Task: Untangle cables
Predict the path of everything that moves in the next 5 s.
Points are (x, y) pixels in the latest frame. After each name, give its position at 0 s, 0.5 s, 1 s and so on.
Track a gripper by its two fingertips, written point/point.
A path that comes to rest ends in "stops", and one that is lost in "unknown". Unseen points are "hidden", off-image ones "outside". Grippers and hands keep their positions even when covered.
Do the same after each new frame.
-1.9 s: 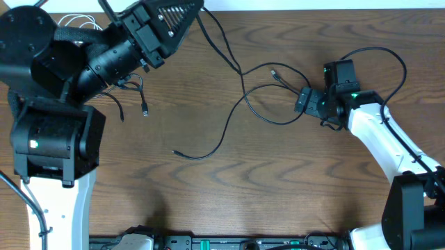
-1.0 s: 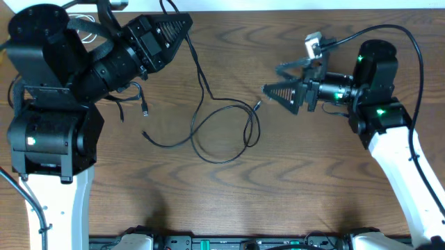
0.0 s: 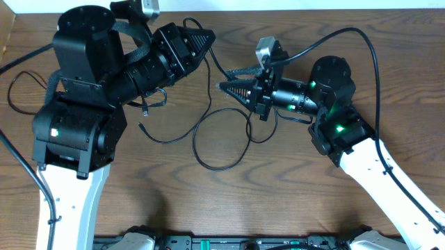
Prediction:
long black cable: (216, 111) (219, 112) (222, 112) stops
robot's left gripper: (211, 36)/(212, 35) (198, 38)/(207, 31) (174, 50)/(204, 32) (188, 54)/(211, 31) (198, 64)/(208, 21) (201, 61)/(206, 25) (204, 60)/(207, 28) (208, 57)/(209, 35) (207, 56)/(209, 36) (208, 50)/(209, 41) (204, 44)/(204, 43)
robot's right gripper: (221, 84)/(224, 78) (223, 81)/(223, 81) (240, 70)/(240, 70) (248, 67)/(248, 67) (252, 66)/(252, 66) (254, 61)/(254, 61) (254, 62)/(254, 62) (251, 64)/(251, 64) stops

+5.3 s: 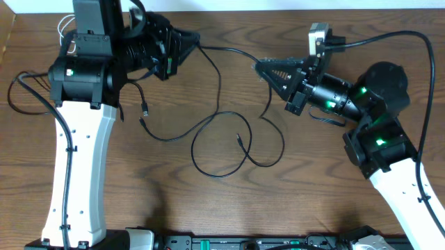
long black cable: (225, 115) (210, 92) (201, 79) (190, 98) (173, 118) (129, 142) (125, 146) (118, 146) (114, 146) stops
robot's left gripper: (199, 34)/(199, 32) outside outside (185, 15)/(186, 13) (78, 81)/(79, 79) outside outside outside outside outside outside
robot's right gripper: (259, 68)/(259, 68) (266, 84)/(278, 81) (268, 86)/(293, 85) (271, 90)/(298, 90) (272, 90)/(300, 90) (272, 90)/(301, 90) (275, 88)/(304, 89) (276, 87)/(306, 88) (277, 87)/(307, 89) (277, 90)/(307, 92) (277, 92)/(307, 95)

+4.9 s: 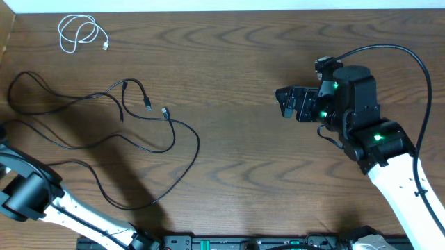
long black cable: (111, 144) (109, 145) (106, 148) (104, 152) (104, 152) (103, 153) (103, 153) (103, 153) (103, 153) (103, 154) (102, 167)
robot's left gripper: outside outside/(2, 154) outside outside outside (97, 109)/(110, 91) (134, 124)/(153, 112) (140, 123)/(153, 111) (141, 129)/(153, 117) (144, 127)/(154, 119) (150, 136)/(151, 136)
robot's right gripper: (277, 92)/(307, 95) (277, 92)/(307, 94) (277, 91)/(307, 94) (277, 91)/(307, 95) (276, 91)/(308, 95) (276, 95)/(308, 98) (277, 97)/(308, 101) stops

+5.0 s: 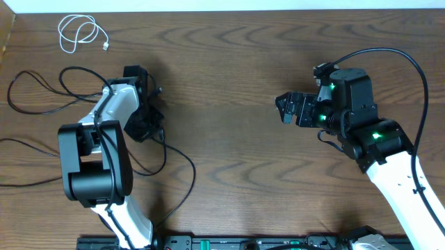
robot's left gripper: (150, 136)/(151, 136) (144, 121)/(145, 120) (128, 125)/(140, 111) (133, 126)/(146, 118) (137, 126)/(142, 122) (140, 131)/(140, 130) (135, 130)/(136, 129) (135, 144)/(136, 143) (135, 153)/(135, 152) (134, 153)/(134, 151) (117, 132)/(131, 110)

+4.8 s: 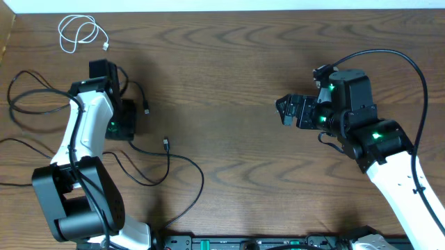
robot's left gripper: (127, 137)/(132, 116) (94, 127)/(110, 105) (101, 117)/(113, 103) (100, 115)/(100, 114) (113, 118)/(114, 117) (122, 108)/(123, 107) (125, 99)/(126, 98) (117, 81)/(118, 80) (122, 117)/(122, 116) (130, 125)/(130, 125) (146, 139)/(147, 138)

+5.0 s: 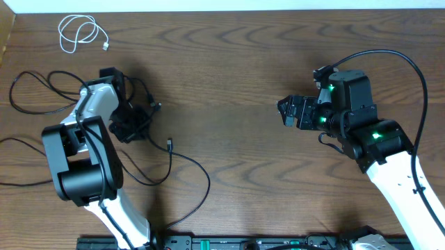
robot's left gripper: (145, 138)/(146, 137) (169, 131)/(169, 131) (178, 122)/(179, 122) (114, 108)/(124, 100) (115, 109)/(116, 108) (121, 106)/(121, 105) (138, 94)/(139, 93) (124, 96)/(127, 92) (104, 101)/(115, 86) (102, 141)/(129, 121) (109, 169)/(140, 147)
robot's right gripper: (279, 104)/(309, 108) (279, 105)/(309, 108) (279, 105)/(309, 109) (279, 106)/(309, 110) (279, 106)/(309, 109) (279, 105)/(309, 109) (279, 105)/(309, 109) (279, 106)/(309, 110) (281, 103)/(314, 107) (297, 113)/(333, 114) (320, 150)/(358, 143)

